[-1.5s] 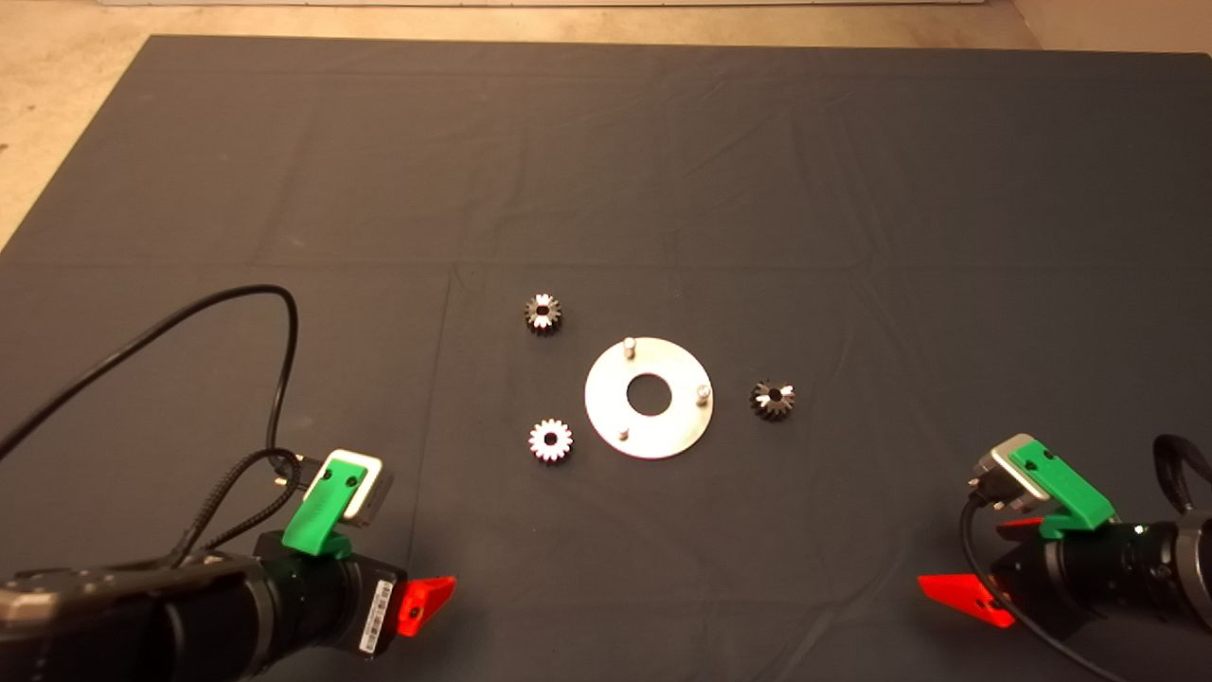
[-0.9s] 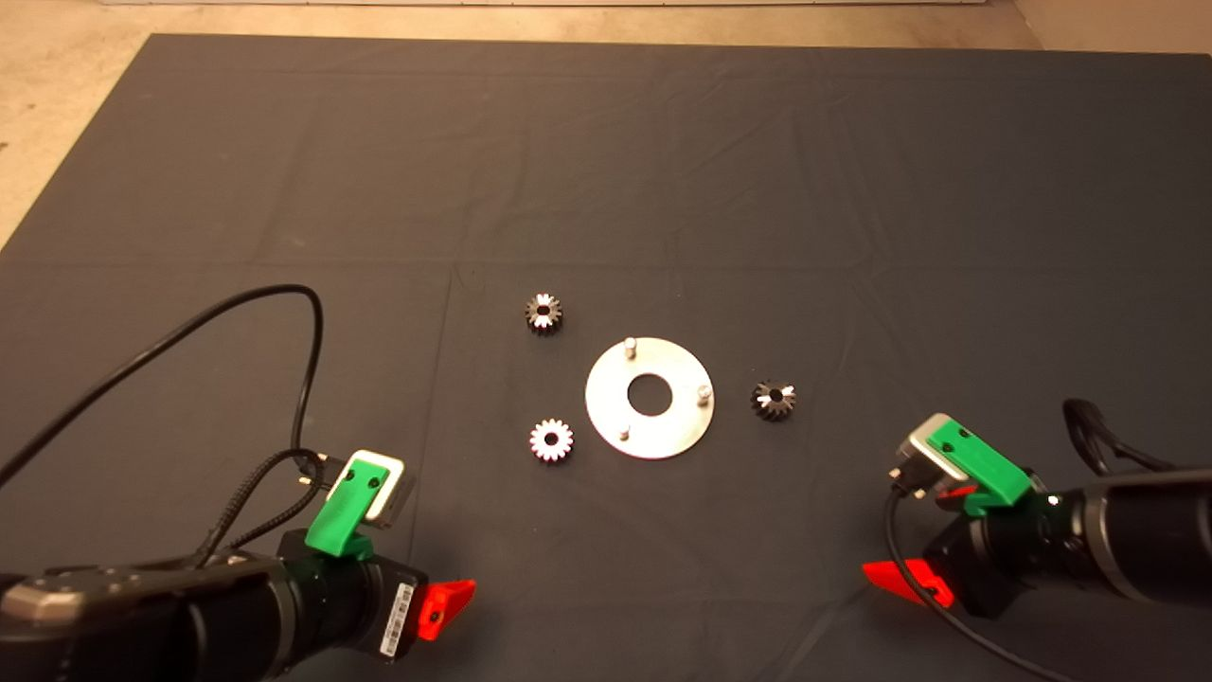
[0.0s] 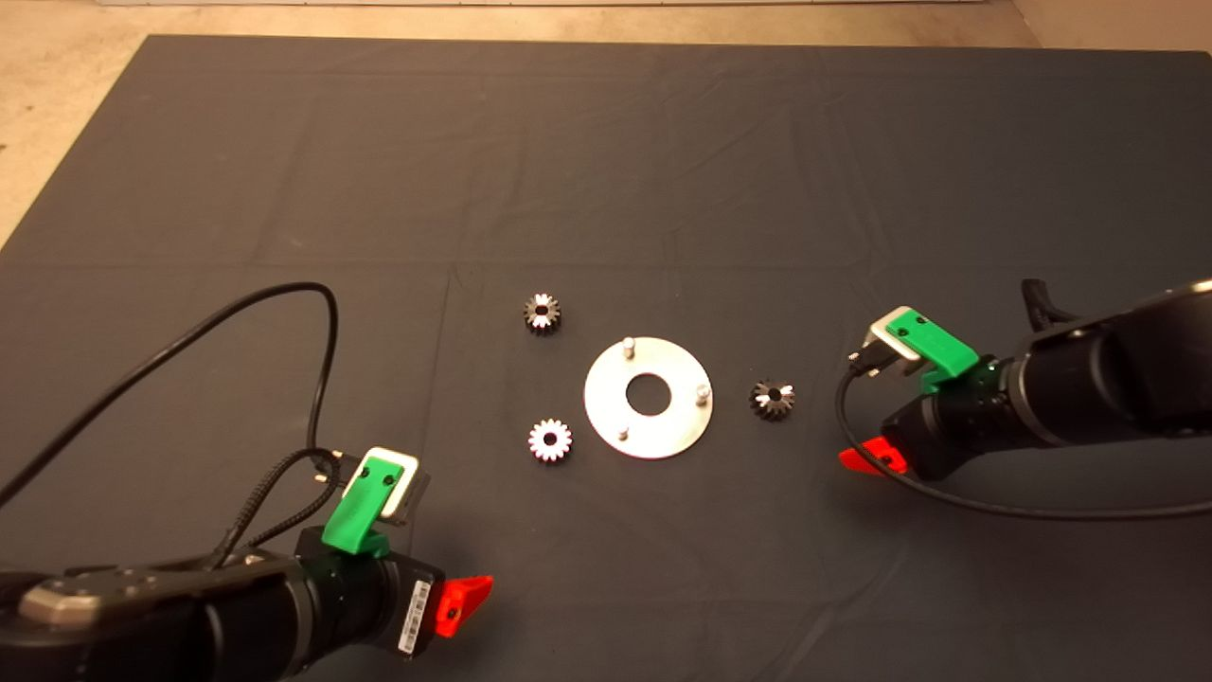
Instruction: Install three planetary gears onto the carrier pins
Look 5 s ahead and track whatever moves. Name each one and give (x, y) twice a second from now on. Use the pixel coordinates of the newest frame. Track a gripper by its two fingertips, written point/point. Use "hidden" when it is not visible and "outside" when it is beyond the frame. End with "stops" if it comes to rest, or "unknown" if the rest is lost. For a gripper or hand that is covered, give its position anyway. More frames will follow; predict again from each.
robot's left gripper: (385, 552)/(477, 582) (396, 548)/(489, 579) (404, 545)/(495, 577) stops
robot's right gripper: (855, 459)/(924, 411) (818, 444)/(885, 400) (779, 441)/(843, 399) (766, 439)/(829, 399) (757, 430)/(817, 392) (758, 432)/(811, 399) (764, 424)/(808, 396) (763, 418)/(799, 396) (760, 414)/(790, 396) stops

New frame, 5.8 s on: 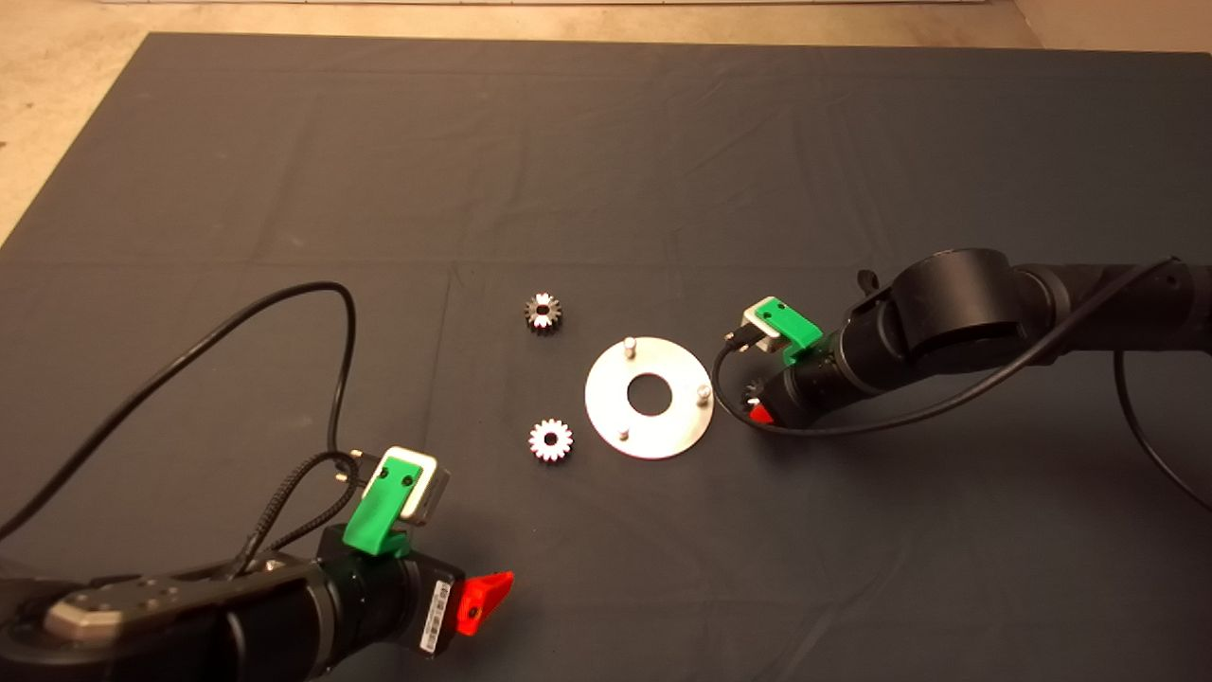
small steel gear: (763, 400) (761, 369) (750, 356) (732, 363) (724, 367) (727, 366) (725, 369) (720, 378) (720, 391) stops
robot's left gripper: (409, 545)/(500, 576) (428, 541)/(518, 574) stops
robot's right gripper: (757, 413)/(777, 400) (756, 382)/(776, 369) (750, 369)/(770, 355) (729, 387)/(748, 371) (724, 381)/(744, 365) (729, 384)/(747, 367) (724, 387)/(743, 369) (719, 395)/(738, 376) (722, 410)/(740, 392) stops

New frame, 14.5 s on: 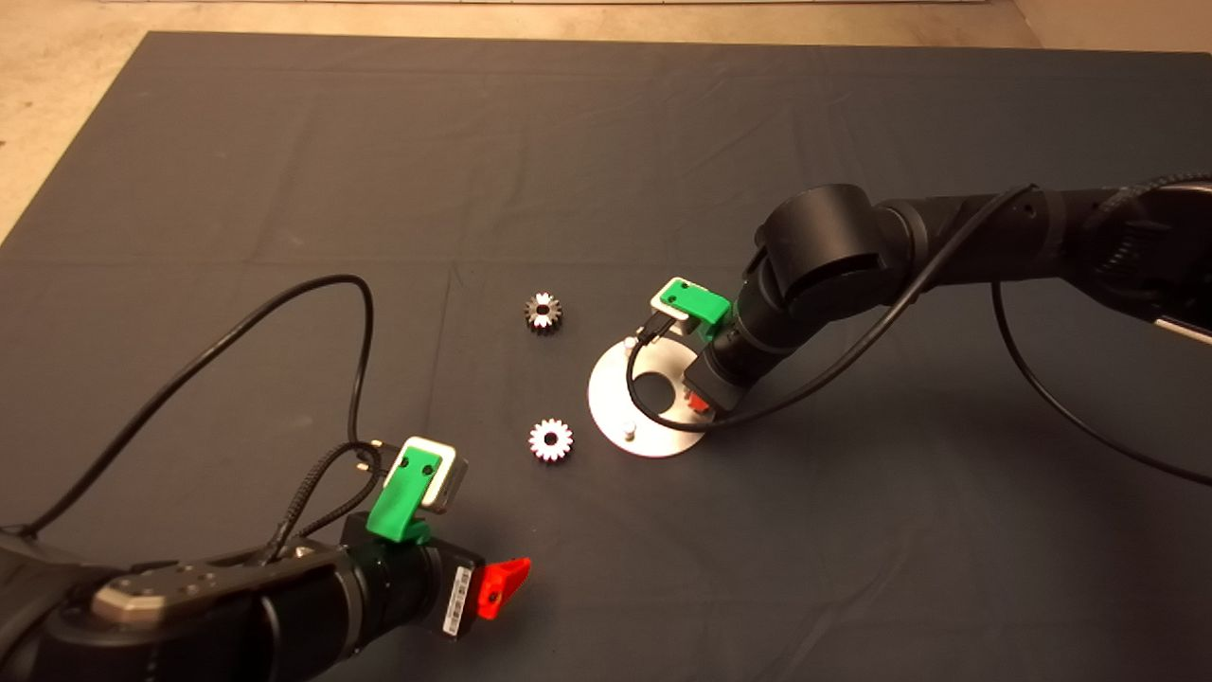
robot's left gripper: (428, 533)/(517, 562) (428, 533)/(517, 562) (427, 532)/(517, 563) (428, 532)/(517, 563) (427, 529)/(516, 561) (419, 501)/(504, 539) (417, 466)/(501, 508) (483, 438)/(564, 483) (511, 422)/(590, 465) (528, 422)/(607, 462) (533, 433)/(610, 476)
robot's right gripper: (697, 403)/(723, 373) (699, 411)/(728, 378) (717, 416)/(753, 376) (823, 463)/(863, 419) (918, 452)/(971, 417) (885, 441)/(938, 409) (861, 464)/(908, 431) (863, 462)/(910, 429) (869, 464)/(916, 432) (890, 461)/(940, 431) (892, 461)/(941, 431)

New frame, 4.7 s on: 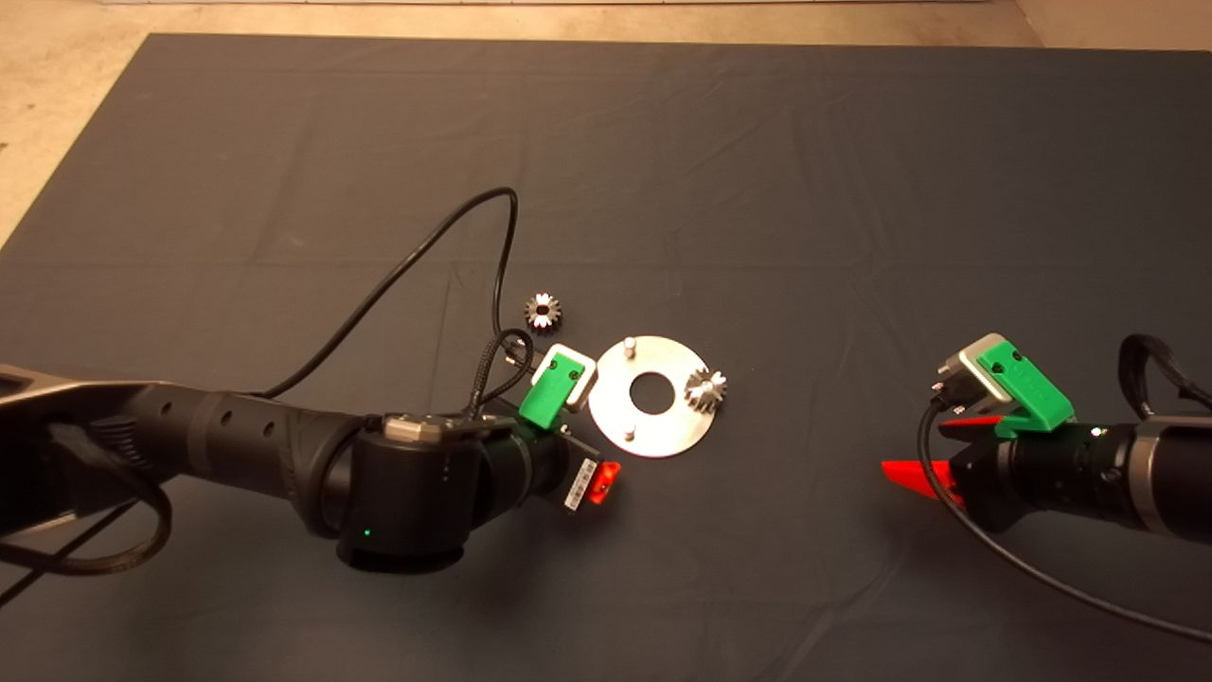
robot's left gripper: (531, 424)/(609, 464) (533, 436)/(609, 481) (525, 427)/(597, 472) (525, 426)/(590, 469) (526, 426)/(591, 469) (527, 421)/(591, 463) stops
robot's right gripper: (891, 461)/(940, 431) (892, 461)/(941, 431) (892, 478)/(941, 448) (889, 480)/(936, 449) (897, 478)/(945, 449) (906, 478)/(954, 449) (906, 478)/(954, 449) (906, 478)/(954, 449) (916, 477)/(965, 449) stops

